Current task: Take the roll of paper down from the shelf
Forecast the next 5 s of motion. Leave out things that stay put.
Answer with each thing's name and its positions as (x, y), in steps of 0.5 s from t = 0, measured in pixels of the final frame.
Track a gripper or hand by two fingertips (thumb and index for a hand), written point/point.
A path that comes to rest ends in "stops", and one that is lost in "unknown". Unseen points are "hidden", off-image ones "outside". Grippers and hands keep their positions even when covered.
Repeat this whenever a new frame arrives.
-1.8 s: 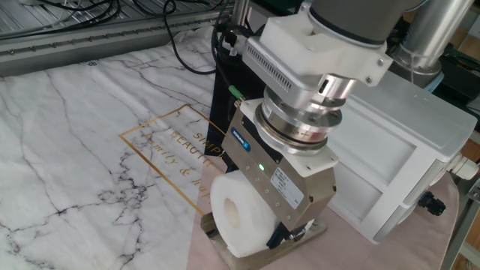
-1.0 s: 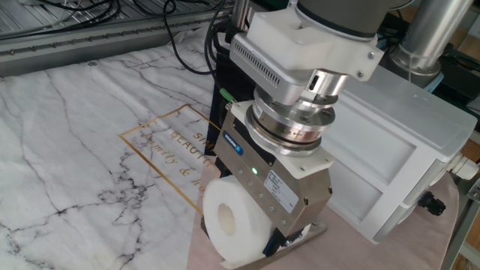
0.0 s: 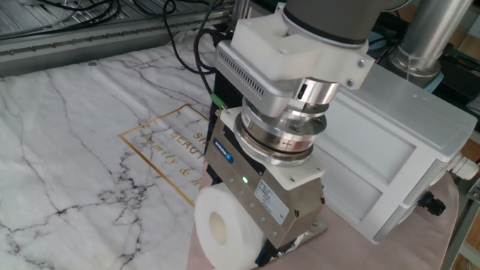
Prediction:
white paper roll: (233, 224) (233, 230) (231, 234) (227, 235) (227, 235) (229, 230) (229, 227) stops
two-finger robot gripper: (205, 202)/(257, 265) (202, 206)/(253, 268) (194, 208)/(248, 268) (177, 210)/(239, 268) (167, 213)/(233, 268) (175, 196)/(232, 267) (181, 186)/(239, 257) (191, 182)/(247, 251) (196, 185)/(247, 253) (197, 180)/(244, 249) (203, 182)/(248, 250)

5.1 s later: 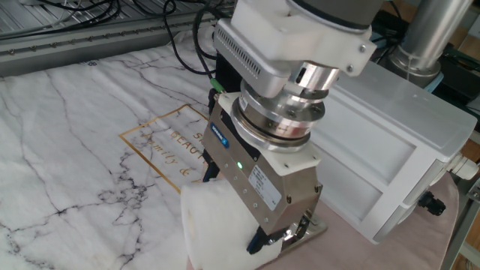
white paper roll: (230, 224) (235, 223) (237, 222) (233, 223) (226, 223) (218, 222) (211, 226) (217, 225) (229, 224) (231, 223) (233, 223)
two-finger robot gripper: (205, 184)/(250, 252) (215, 187)/(257, 254) (218, 186)/(259, 254) (213, 184)/(253, 252) (203, 184)/(245, 255) (191, 180)/(237, 250) (184, 179)/(233, 250) (191, 181)/(241, 252) (208, 178)/(262, 247) (209, 173)/(268, 243) (214, 175)/(277, 248)

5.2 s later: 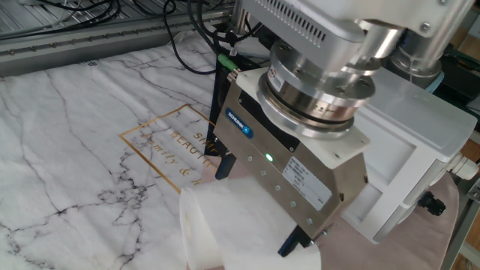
two-finger robot gripper: (217, 178)/(281, 255) (224, 186)/(289, 267) (247, 206)/(316, 268) (270, 217)/(345, 268) (318, 225)/(395, 268) (309, 186)/(378, 265) (265, 176)/(341, 263) (216, 175)/(302, 262) (202, 181)/(294, 264) (185, 187)/(281, 266) (158, 189)/(254, 267)
human hand: outside outside outside outside outside outside outside outside outside (137, 268)/(138, 237) (246, 268)/(266, 238)

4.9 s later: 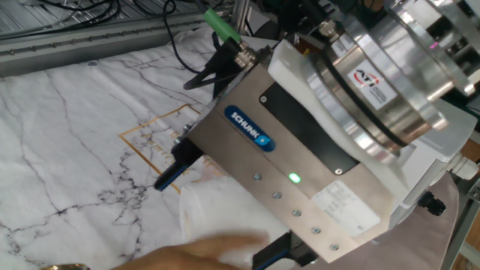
white paper roll: (237, 224) (237, 224) (237, 224) (237, 224) (237, 224) (237, 224) (237, 224) (234, 224) (217, 224) (202, 229) (202, 229)
two-finger robot gripper: (158, 189)/(254, 267) (157, 189)/(251, 266) (173, 185)/(265, 255) (230, 171)/(313, 235) (285, 166)/(362, 230) (313, 185)/(389, 248) (304, 201)/(374, 264) (274, 200)/(339, 268) (248, 197)/(315, 268) (233, 205)/(290, 267) (228, 202)/(266, 248)

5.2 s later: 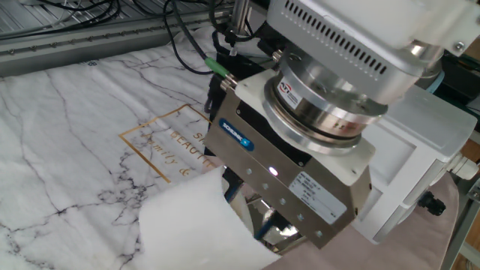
white paper roll: (203, 229) (227, 238) (228, 241) (227, 239) (227, 239) (211, 243) (201, 245) (185, 251) (160, 256) (145, 259) (145, 259)
two-finger robot gripper: (227, 200)/(257, 238) (234, 212)/(239, 218) (270, 229)/(288, 252) (276, 211)/(334, 260) (268, 204)/(325, 248) (242, 201)/(296, 256) (230, 201)/(291, 260) (200, 221)/(271, 268) (200, 218)/(280, 268) (208, 201)/(288, 257) (231, 171)/(298, 231)

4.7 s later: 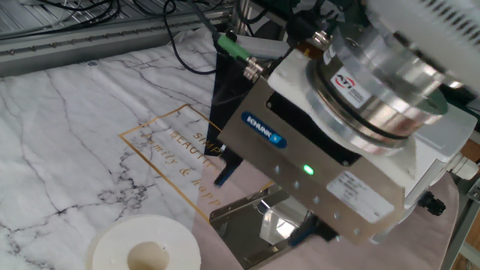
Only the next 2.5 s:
two-finger robot gripper: (217, 185)/(291, 244) (242, 165)/(307, 225) (258, 160)/(321, 221) (258, 172)/(321, 236) (253, 183)/(319, 250) (248, 189)/(314, 259)

